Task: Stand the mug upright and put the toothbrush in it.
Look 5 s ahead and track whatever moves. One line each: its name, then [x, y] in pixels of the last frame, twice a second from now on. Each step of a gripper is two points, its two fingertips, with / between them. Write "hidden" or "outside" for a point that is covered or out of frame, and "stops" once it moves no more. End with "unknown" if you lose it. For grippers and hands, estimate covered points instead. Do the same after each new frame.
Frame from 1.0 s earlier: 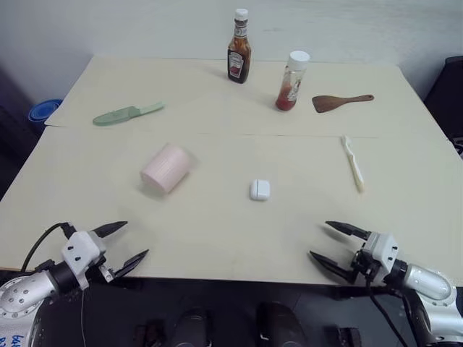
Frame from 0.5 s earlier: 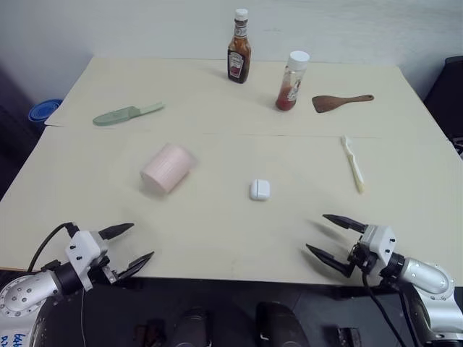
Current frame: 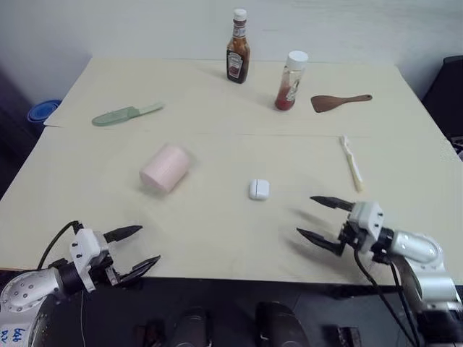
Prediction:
white earbud case: [260, 190] [256, 189] [279, 180] [404, 212] [399, 215] [408, 225] [401, 220] [405, 223] [407, 223] [407, 223] [402, 220]
pink mug: [166, 169] [161, 171] [165, 169] [159, 171] [159, 171] [170, 168] [166, 171] [179, 174] [215, 189] [256, 206] [264, 204]
left gripper: [143, 227]/[161, 255] [179, 213]/[190, 249] [183, 217]/[193, 253] [191, 207]/[202, 241] [148, 209]/[163, 236] [99, 209]/[99, 211] [153, 166]/[153, 168] [168, 168]/[166, 173] [202, 164]/[208, 176] [237, 160]/[254, 180] [209, 165]/[225, 195]
right gripper: [310, 197]/[296, 228] [262, 176]/[255, 202] [276, 170]/[271, 190] [407, 203]/[386, 216] [391, 179]/[365, 202] [281, 179]/[267, 216] [284, 183]/[268, 217] [288, 185]/[271, 218] [311, 188]/[289, 219] [335, 190]/[308, 219] [361, 189]/[331, 213]

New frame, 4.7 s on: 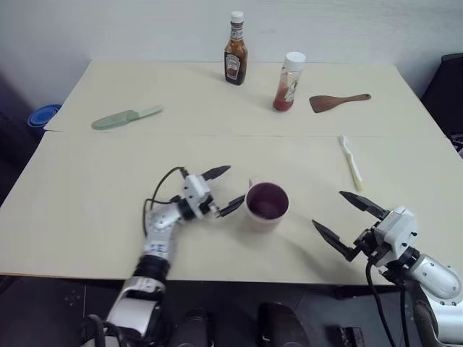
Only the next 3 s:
white toothbrush: [352, 163] [351, 163] [352, 163] [351, 163] [312, 152] [265, 150] [284, 194]
left gripper: [231, 166]/[248, 194] [194, 164]/[209, 195] [178, 164]/[192, 195] [185, 171]/[198, 201] [188, 181]/[200, 212] [190, 191]/[202, 220] [178, 196]/[191, 226]
right gripper: [339, 192]/[312, 220] [375, 187]/[344, 209] [371, 179]/[354, 189] [349, 172]/[348, 174] [314, 168]/[311, 172] [266, 163]/[259, 175] [292, 171]/[284, 210]

